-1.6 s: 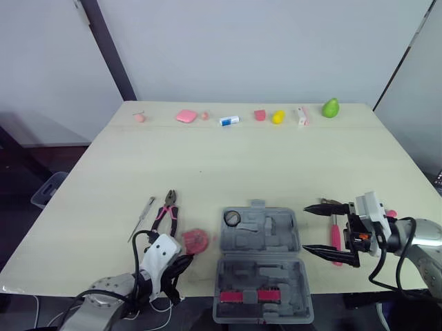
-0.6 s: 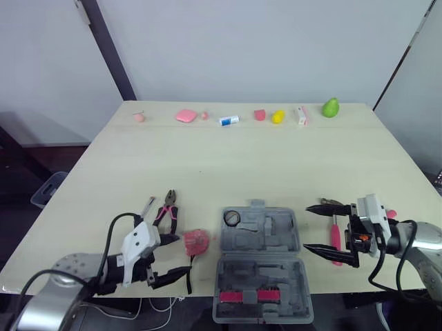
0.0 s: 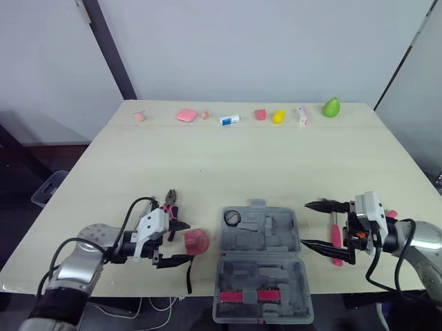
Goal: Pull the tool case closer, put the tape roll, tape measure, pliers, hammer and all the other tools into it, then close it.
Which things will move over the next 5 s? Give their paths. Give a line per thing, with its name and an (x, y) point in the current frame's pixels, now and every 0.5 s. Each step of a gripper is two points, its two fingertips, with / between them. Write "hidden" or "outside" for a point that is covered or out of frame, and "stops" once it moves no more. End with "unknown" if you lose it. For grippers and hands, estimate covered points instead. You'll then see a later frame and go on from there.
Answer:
pink tape measure: (195, 241) (195, 241) (196, 242) (199, 240) (211, 223) (237, 205) (260, 197) (268, 199) (280, 214) (296, 236) (312, 259)
left gripper: (191, 226)/(195, 257) (196, 227)/(200, 257) (201, 229)/(203, 257) (205, 227)/(207, 251) (217, 210)/(218, 237) (242, 191)/(244, 220) (267, 182)/(268, 212) (272, 184)/(272, 217) (263, 193)/(260, 230) (247, 207)/(241, 248) (231, 221)/(222, 265)
right gripper: (304, 205)/(300, 240) (303, 203)/(299, 238) (303, 202)/(298, 237) (303, 203)/(298, 237) (303, 204)/(294, 232) (293, 203)/(282, 220) (274, 199)/(267, 203) (272, 199)/(267, 200) (284, 213)/(280, 215) (300, 236)/(296, 237) (316, 258)/(311, 259)

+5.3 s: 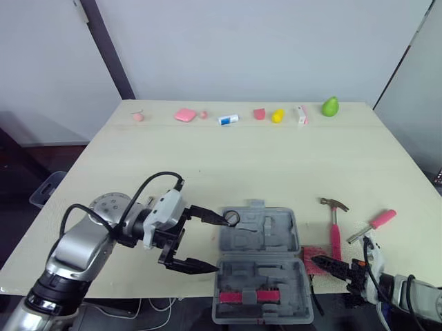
pink tape measure: (316, 260) (316, 261) (316, 261) (316, 261) (316, 261) (317, 258) (323, 244) (294, 218) (282, 225) (280, 222) (280, 219)
left gripper: (230, 224)/(220, 269) (226, 223)/(216, 269) (224, 226)/(215, 273) (220, 222)/(211, 268) (220, 225)/(210, 271) (219, 225)/(210, 271) (217, 224)/(209, 268) (208, 217)/(206, 257) stops
right gripper: (316, 257)/(311, 259) (338, 270)/(332, 271) (329, 243)/(323, 274) (316, 247)/(315, 279) (312, 246)/(309, 277) (314, 244)/(311, 272) (319, 230)/(318, 258) (291, 208)/(290, 230) (279, 215)/(277, 236) (281, 212)/(279, 234) (288, 205)/(285, 227)

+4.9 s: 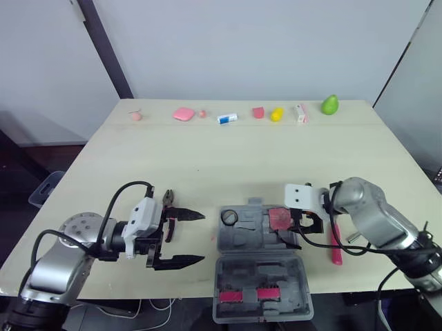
left gripper: (206, 217)/(205, 257) (207, 212)/(207, 251) (207, 212)/(207, 251) (205, 213)/(208, 251) (198, 204)/(207, 236) (175, 205)/(192, 230) (133, 231)/(156, 248) (118, 242)/(144, 252) (135, 224)/(164, 229) (149, 216)/(180, 216) (156, 213)/(181, 213)
right gripper: (290, 205)/(288, 230) (278, 202)/(274, 215) (272, 206)/(269, 216) (273, 211)/(269, 221) (284, 204)/(279, 212) (324, 209)/(310, 220) (386, 243)/(361, 257) (396, 256)/(373, 272) (361, 231)/(347, 258) (327, 211)/(317, 243) (315, 204)/(307, 238)

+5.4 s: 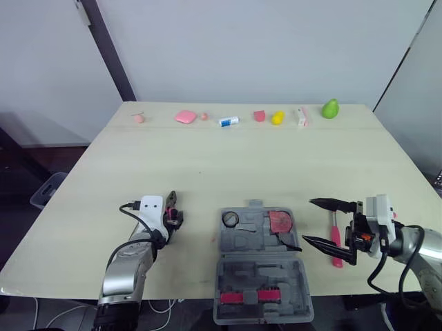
pink and black pliers: (166, 217) (169, 211) (198, 193) (247, 195) (262, 198) (262, 202) (261, 205) (273, 209) (263, 237) (257, 237) (251, 238)
left gripper: (158, 214)/(181, 214) (160, 207)/(181, 209) (200, 188)/(211, 198) (249, 190)/(253, 206) (266, 192)/(268, 209) (267, 193)/(268, 215) (267, 193)/(267, 221) (231, 195)/(230, 224) (198, 209)/(191, 245) (198, 211)/(190, 248) (198, 212)/(189, 250)
right gripper: (309, 201)/(302, 236) (307, 201)/(301, 238) (306, 197)/(298, 230) (290, 189)/(283, 220) (278, 189)/(275, 220) (274, 195)/(272, 217) (271, 201)/(270, 212) (287, 205)/(286, 218) (279, 231)/(278, 241) (271, 234)/(270, 244) (264, 237)/(263, 247)

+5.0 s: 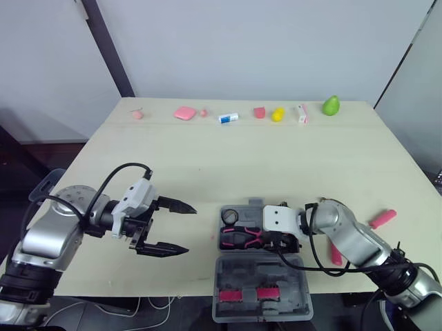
left gripper: (198, 212)/(189, 250) (197, 214)/(189, 252) (199, 215)/(192, 253) (198, 211)/(195, 247) (196, 208)/(199, 240) (195, 204)/(202, 234) (150, 226)/(166, 247) (106, 247)/(130, 259) (103, 239)/(127, 250) (155, 226)/(171, 249) (190, 249)/(193, 269)
right gripper: (264, 237)/(263, 247) (250, 212)/(248, 230) (248, 228)/(247, 231) (257, 220)/(256, 223) (266, 212)/(265, 215) (275, 204)/(274, 208) (342, 236)/(329, 243) (409, 269)/(385, 278) (412, 252)/(386, 265) (362, 241)/(346, 264) (316, 239)/(310, 259)

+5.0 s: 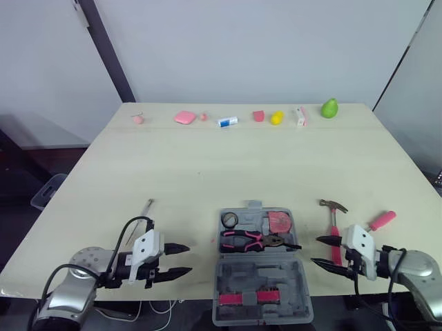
pink tape measure: (280, 221) (280, 221) (280, 221) (280, 221) (279, 220) (281, 219) (282, 213) (279, 205) (279, 201) (277, 199) (276, 198)
pink and black pliers: (251, 241) (251, 241) (251, 241) (252, 241) (252, 240) (253, 237) (255, 229) (253, 221) (252, 216) stops
grey tool case: (260, 265) (260, 265) (260, 265) (260, 264) (260, 263) (261, 260) (263, 251) (259, 241) (258, 236) stops
left gripper: (190, 249)/(193, 269) (198, 254)/(200, 268) (206, 259)/(207, 266) (214, 260)/(213, 264) (220, 256)/(217, 261) (226, 251)/(222, 256) (228, 242)/(224, 247) (227, 233)/(222, 238) (226, 227)/(222, 232) stops
right gripper: (316, 239)/(310, 259) (308, 244)/(305, 258) (301, 250)/(301, 257) (295, 253)/(297, 256) (293, 253)/(296, 256) (293, 251)/(296, 253) (293, 243)/(297, 246) (290, 234)/(293, 237) (288, 230)/(291, 233) (287, 228)/(290, 231) (286, 226)/(289, 229)

